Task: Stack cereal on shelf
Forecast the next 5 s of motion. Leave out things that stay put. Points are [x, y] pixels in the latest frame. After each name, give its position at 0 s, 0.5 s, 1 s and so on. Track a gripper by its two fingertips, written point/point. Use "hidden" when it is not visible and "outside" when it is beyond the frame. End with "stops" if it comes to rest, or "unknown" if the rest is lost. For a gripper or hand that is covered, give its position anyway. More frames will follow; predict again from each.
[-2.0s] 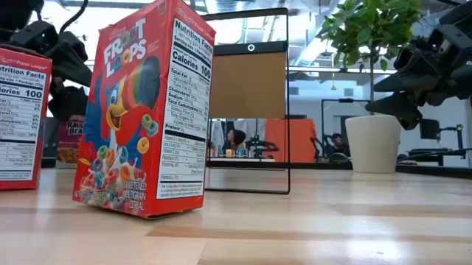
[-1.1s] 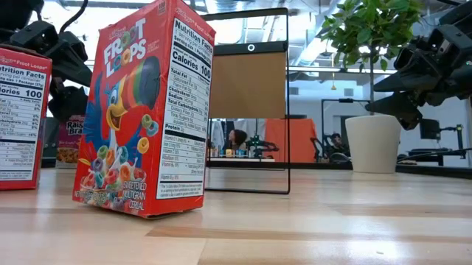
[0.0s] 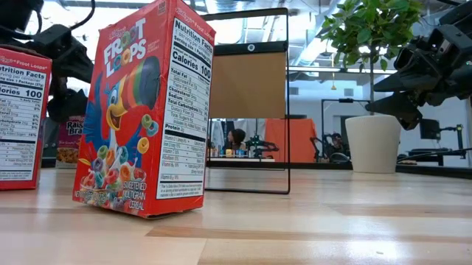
robot's left gripper: [114, 102]/[115, 81] [114, 102]/[122, 81] [121, 84]/[128, 57] outside outside outside outside [103, 33]/[105, 26] [117, 46]/[115, 39] [87, 84]/[82, 83] [83, 95]/[75, 98]
robot's right gripper: [371, 92]/[364, 111] [371, 92]/[364, 111] [368, 92]/[362, 110] [367, 87]/[364, 110] [365, 85]/[365, 111] [359, 89]/[361, 114] outside/[358, 13] outside outside/[326, 6] outside/[322, 12] outside/[321, 17]

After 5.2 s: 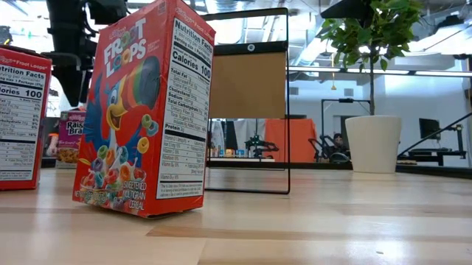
purple Raisin Bran cereal box: [74, 140] [74, 140] [74, 140] [74, 140] [73, 140] [73, 140] [78, 127] [82, 114] [90, 88] hidden [209, 36]
robot's left gripper: [89, 94]/[79, 97] [90, 103]/[83, 104] [92, 103]/[85, 105] [93, 105]/[83, 107] [83, 113]/[76, 115] [83, 111]/[79, 113] [80, 112]/[79, 113] [89, 95]/[89, 96] [109, 39]/[114, 34] [164, 9]/outside [217, 31]/[225, 26]
robot's right gripper: outside/[321, 17] outside/[321, 17] outside/[321, 17] outside/[321, 18] outside/[321, 18] outside/[321, 18] outside/[322, 18] outside/[322, 19] [322, 2]/[323, 21] [331, 19]/[333, 37] [333, 22]/[336, 41]

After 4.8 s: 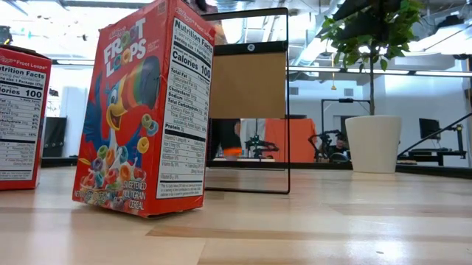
robot's left gripper: [201, 14]/[208, 6] [226, 55]/[235, 50] [231, 58]/[240, 53] [235, 55]/[248, 48] [216, 33]/[224, 28] [207, 46]/[207, 46] [216, 69]/[216, 69] [228, 68]/[228, 68] [246, 70]/[246, 70] [224, 66]/[224, 66] [237, 73]/[237, 73]
robot's right gripper: [332, 21]/[335, 40] [333, 22]/[336, 41] [333, 22]/[336, 40] [333, 22]/[336, 40] [333, 22]/[336, 41] [333, 23]/[336, 41] [333, 22]/[336, 41] [333, 22]/[336, 41] [319, 27]/[323, 45] [307, 36]/[311, 53] [308, 33]/[312, 51]

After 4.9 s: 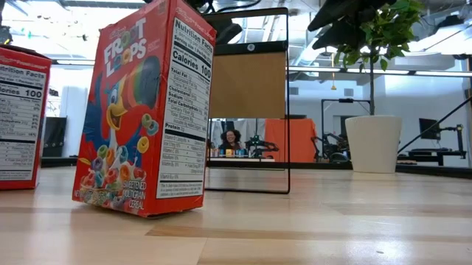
robot's left gripper: [235, 72]/[235, 72] [235, 75]/[235, 75] [247, 72]/[247, 72] [247, 78]/[247, 78] [222, 50]/[224, 47] [142, 54]/[143, 40] [123, 63]/[129, 55] [123, 86]/[128, 89] [117, 90]/[120, 91] [114, 82]/[115, 82] [112, 44]/[114, 42]

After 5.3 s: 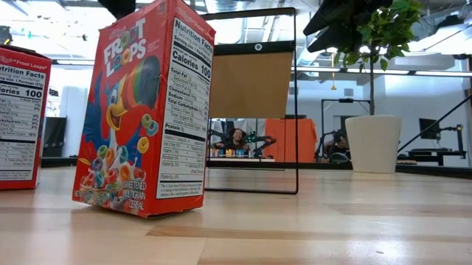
robot's left gripper: [134, 20]/[137, 18] [190, 19]/[194, 17] [220, 46]/[224, 46] [226, 45]/[232, 44] [226, 41]/[236, 37] outside [199, 41]/[199, 41] [218, 65]/[218, 65] [229, 74]/[229, 74] [230, 75]/[230, 75] [230, 66]/[230, 66]

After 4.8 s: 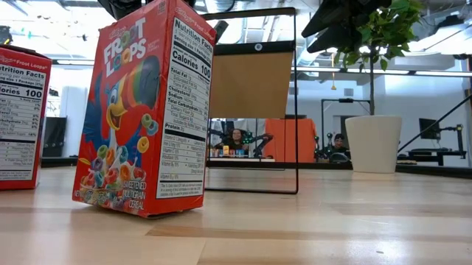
robot's left gripper: [232, 72]/[232, 72] [216, 69]/[216, 69] [227, 78]/[227, 78] [231, 73]/[231, 73] [230, 70]/[230, 70] [225, 72]/[225, 72] [231, 71]/[231, 71] [233, 70]/[233, 70] [189, 39]/[190, 34] [91, 10]/outside outside

